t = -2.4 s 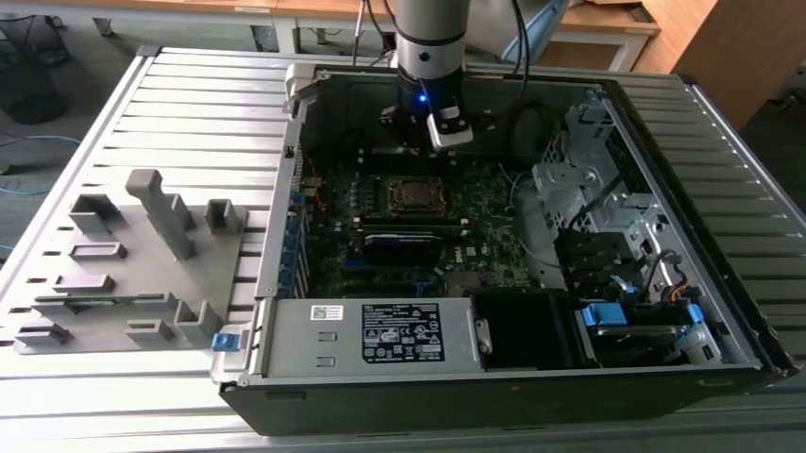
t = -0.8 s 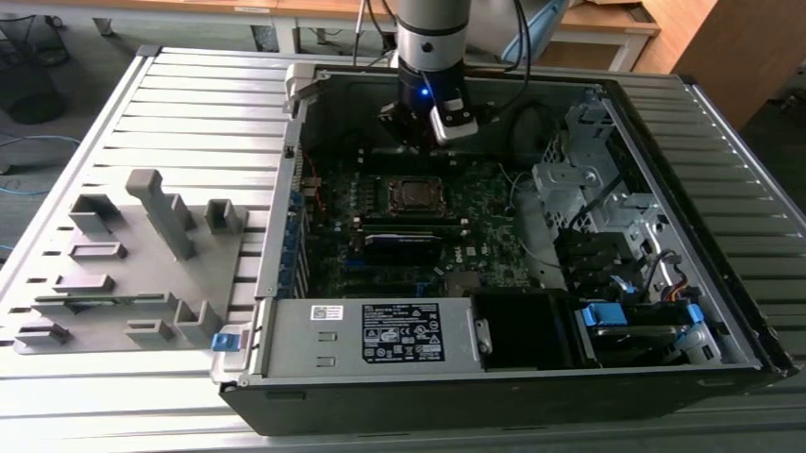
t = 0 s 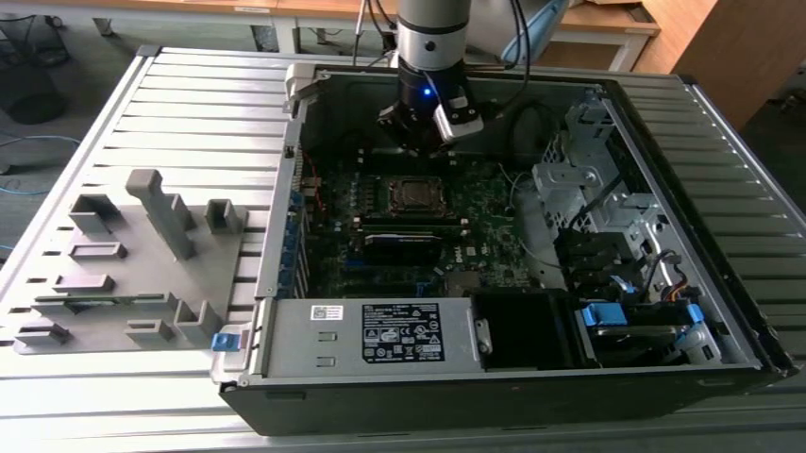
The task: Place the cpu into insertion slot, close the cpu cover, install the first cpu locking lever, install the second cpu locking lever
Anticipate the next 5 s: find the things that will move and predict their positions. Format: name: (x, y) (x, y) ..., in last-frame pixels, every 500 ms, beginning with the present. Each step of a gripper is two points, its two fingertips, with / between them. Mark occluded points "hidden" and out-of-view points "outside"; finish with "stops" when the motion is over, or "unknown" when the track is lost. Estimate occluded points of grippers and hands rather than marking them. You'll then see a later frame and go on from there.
gripper: (424, 170)/(424, 170) (424, 173)/(424, 173) (424, 177)/(424, 177) stops

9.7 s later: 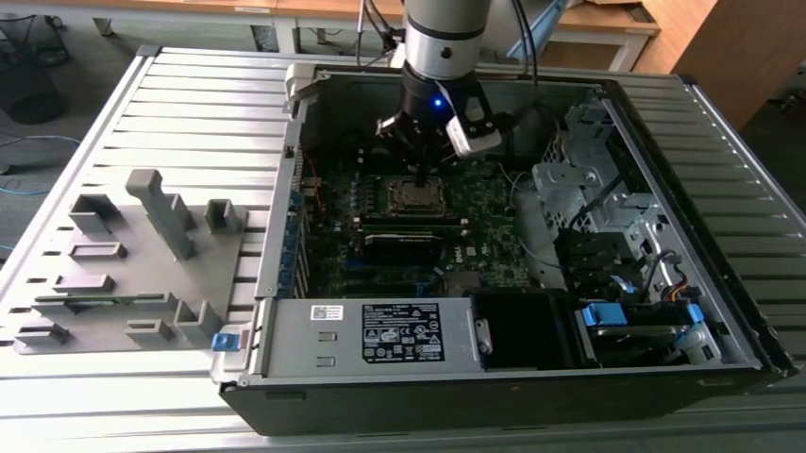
gripper: (422, 186)/(422, 186) (423, 188)/(422, 188) (423, 190)/(422, 190) (423, 193)/(423, 193) (423, 196)/(423, 196) (424, 198)/(423, 198) (424, 198)/(423, 198) (424, 198)/(423, 198) (421, 198)/(421, 198) (417, 199)/(417, 199) (412, 200)/(412, 200)

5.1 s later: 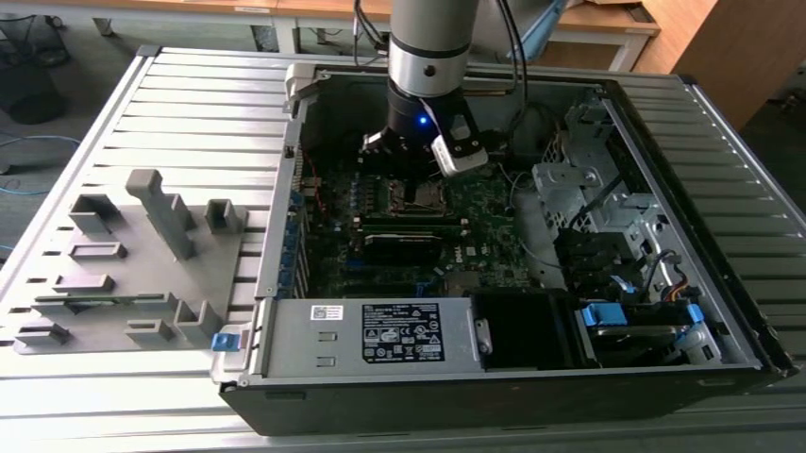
gripper: (412, 201)/(411, 200) (412, 201)/(411, 201) (412, 202)/(411, 202) (409, 204)/(409, 204) (407, 208)/(407, 208) (406, 211)/(406, 211) (405, 213)/(405, 213) stops

